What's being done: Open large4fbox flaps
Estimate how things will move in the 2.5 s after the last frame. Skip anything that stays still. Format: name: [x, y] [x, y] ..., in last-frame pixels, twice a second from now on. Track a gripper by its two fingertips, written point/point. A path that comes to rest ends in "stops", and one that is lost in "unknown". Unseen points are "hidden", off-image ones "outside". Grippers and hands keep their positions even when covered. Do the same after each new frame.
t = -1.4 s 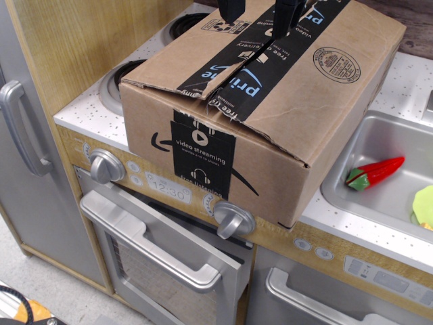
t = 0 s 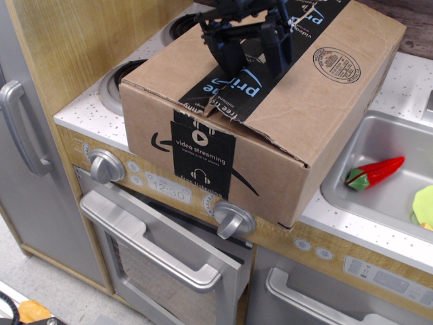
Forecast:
cardboard box with flaps: [258, 99] [261, 99] [263, 98] [265, 98] [270, 100] [275, 102]
black robot gripper: [234, 77]/[277, 77] [267, 68]/[318, 65] [319, 49]/[372, 38] [370, 60]/[419, 38] [372, 106]/[411, 75] [381, 144]/[416, 111]

